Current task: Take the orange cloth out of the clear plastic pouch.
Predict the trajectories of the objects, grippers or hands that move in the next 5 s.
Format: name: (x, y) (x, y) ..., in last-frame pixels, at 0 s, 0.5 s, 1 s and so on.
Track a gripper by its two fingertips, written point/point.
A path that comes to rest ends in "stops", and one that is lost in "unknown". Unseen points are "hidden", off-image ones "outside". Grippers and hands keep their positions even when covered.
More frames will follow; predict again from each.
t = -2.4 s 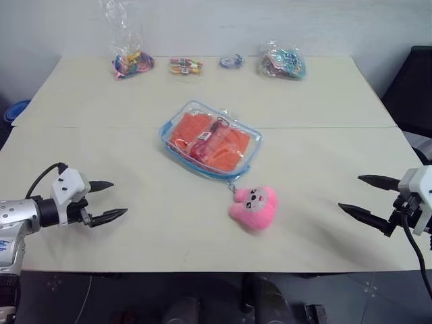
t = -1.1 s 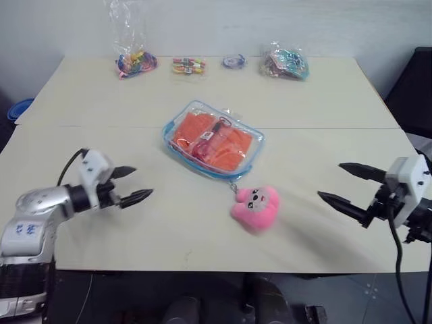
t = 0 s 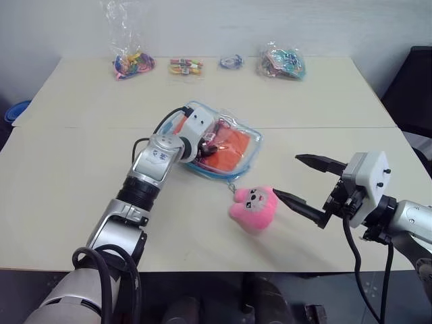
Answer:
red cord in clear packet: (210, 139) (135, 141) (66, 157) (72, 158) stops
clear pouch with blue trim: (211, 141) (210, 141) (209, 141) (209, 141) (207, 141) (210, 141) (210, 140) (197, 156) (184, 171) stops
orange cloth: (209, 142) (208, 142) (208, 142) (208, 142) (205, 142) (208, 142) (209, 141) (195, 156) (182, 172) stops
left gripper: (209, 138)/(217, 148) (130, 147)/(135, 151) (62, 165)/(66, 166) (80, 117)/(97, 132) (148, 126)/(152, 144) (167, 136)/(168, 149) (169, 140)/(169, 145) (157, 163)/(157, 167) (146, 185)/(146, 191) (140, 176)/(147, 204) (152, 181)/(153, 210)
right gripper: (295, 157)/(272, 190) (280, 154)/(262, 192) (267, 152)/(255, 191) (269, 154)/(256, 192) (277, 155)/(260, 192) (284, 156)/(264, 191) (284, 156)/(265, 192) (278, 165)/(263, 203) (273, 175)/(263, 214) (270, 178)/(261, 217) (274, 182)/(263, 217)

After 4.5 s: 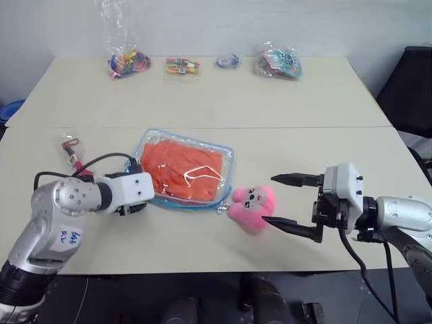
red cord in clear packet: (75, 157) (75, 157) (70, 160) (65, 163) (65, 163) (64, 163) (60, 165) stops
clear pouch with blue trim: (182, 170) (182, 170) (179, 171) (176, 171) (176, 171) (175, 172) (172, 172) (170, 172) (170, 172) (176, 172) (192, 170)
orange cloth: (181, 171) (181, 171) (178, 171) (175, 172) (175, 172) (174, 172) (170, 173) (168, 173) (168, 173) (175, 172) (191, 171)
pink plush keychain: (252, 208) (252, 208) (246, 208) (240, 206) (237, 211) (214, 234) (197, 239) (190, 241) (187, 238) (184, 232) (180, 223)
left gripper: (140, 176)/(147, 204) (152, 181)/(153, 210) (166, 188)/(163, 218) (174, 190)/(170, 219) (175, 187)/(172, 216) (187, 198)/(183, 226) (196, 212)/(189, 240) (200, 220)/(193, 247) (190, 222)/(192, 234) (186, 218)/(189, 227) (182, 214)/(184, 218)
right gripper: (270, 178)/(261, 217) (274, 182)/(263, 217) (271, 185)/(256, 210) (259, 191)/(247, 202) (251, 200)/(245, 205) (226, 220)/(221, 229) (212, 214)/(208, 235) (214, 199)/(212, 224) (212, 189)/(212, 211) (213, 186)/(213, 203) (227, 195)/(228, 201)

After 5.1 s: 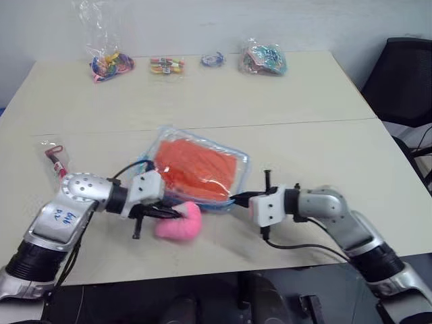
red cord in clear packet: (59, 165) (59, 165) (59, 165) (65, 161) hidden (70, 161) stops
clear pouch with blue trim: (195, 170) (221, 173) (222, 177) (225, 177) (226, 177) (229, 176) (232, 177) (247, 182) (249, 175) stops
orange cloth: (194, 171) (218, 175) (220, 178) (223, 177) (224, 177) (227, 177) (230, 178) (243, 182) (246, 176) stops
pink plush keychain: (179, 221) (136, 185) (146, 192) (149, 192) (149, 192) (153, 192) (155, 192) (176, 205) (184, 206) (188, 205) (189, 203)
left gripper: (181, 213)/(183, 216) (137, 176)/(140, 179) (144, 178)/(152, 187) (151, 174)/(156, 200) (177, 174)/(172, 203) (188, 165)/(184, 189) (192, 182)/(190, 189) (215, 193)/(215, 196) (221, 186)/(221, 188) (225, 184)/(225, 187) (227, 183)/(227, 186)
right gripper: (229, 197)/(232, 201) (259, 202)/(263, 207) (260, 194)/(265, 208) (267, 172)/(260, 210) (268, 177)/(256, 215) (269, 178)/(254, 215) (268, 178)/(253, 215) (263, 194)/(257, 212) (278, 200)/(266, 205) (278, 190)/(269, 209) (274, 184)/(264, 202)

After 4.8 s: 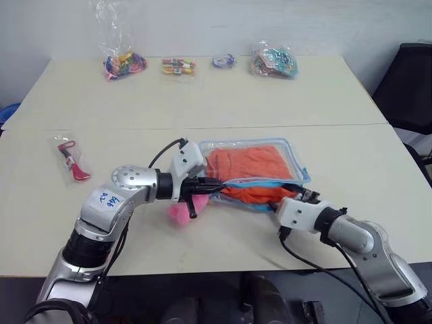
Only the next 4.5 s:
clear pouch with blue trim: (252, 174) (246, 169) (236, 164) (237, 165) (237, 164) (241, 158) (244, 158) (246, 161) (243, 161) (242, 161)
orange cloth: (249, 175) (244, 170) (234, 165) (235, 166) (236, 165) (247, 182) (327, 177) (371, 162) (366, 177) (365, 189)
left gripper: (226, 184)/(226, 187) (228, 181)/(228, 184) (227, 182)/(227, 184) (225, 184)/(225, 187) (224, 185)/(224, 188) (222, 174)/(222, 176) (214, 170)/(216, 182) (210, 171)/(215, 194) (211, 168)/(216, 195) (205, 164)/(206, 192)
right gripper: (280, 186)/(268, 203) (264, 182)/(259, 199) (263, 173)/(257, 191) (261, 173)/(255, 190) (253, 177)/(252, 186) (259, 194)/(261, 200) (338, 163)/(341, 169) (393, 137)/(396, 143) (389, 181)/(389, 189) (405, 204)/(386, 224)

